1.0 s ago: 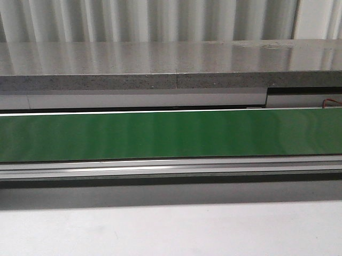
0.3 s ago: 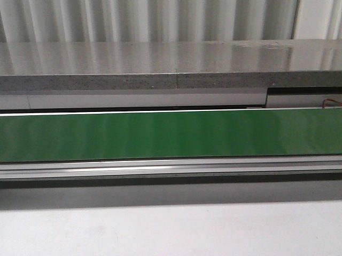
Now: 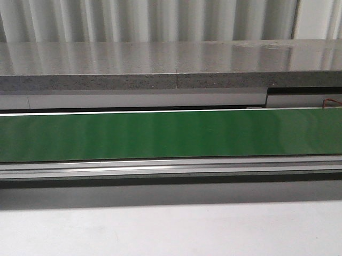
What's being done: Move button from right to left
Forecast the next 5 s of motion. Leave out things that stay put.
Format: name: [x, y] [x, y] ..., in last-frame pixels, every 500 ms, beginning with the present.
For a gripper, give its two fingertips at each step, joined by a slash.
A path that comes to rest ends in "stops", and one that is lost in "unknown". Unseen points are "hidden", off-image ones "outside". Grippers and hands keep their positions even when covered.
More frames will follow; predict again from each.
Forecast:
yellow push button switch: hidden hidden hidden hidden hidden hidden hidden hidden hidden [332, 115] [322, 115]
robot's right gripper: outside outside outside outside outside outside outside outside outside [334, 91]/outside [310, 57]/outside

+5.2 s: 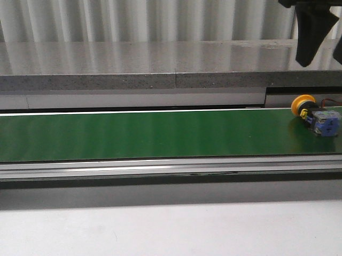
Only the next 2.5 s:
yellow push button switch: [316, 116] [300, 116] [282, 117] [264, 118] [246, 118] [229, 118]
robot's right gripper: [301, 37]/[331, 39] [330, 24]/[330, 24] outside outside stops

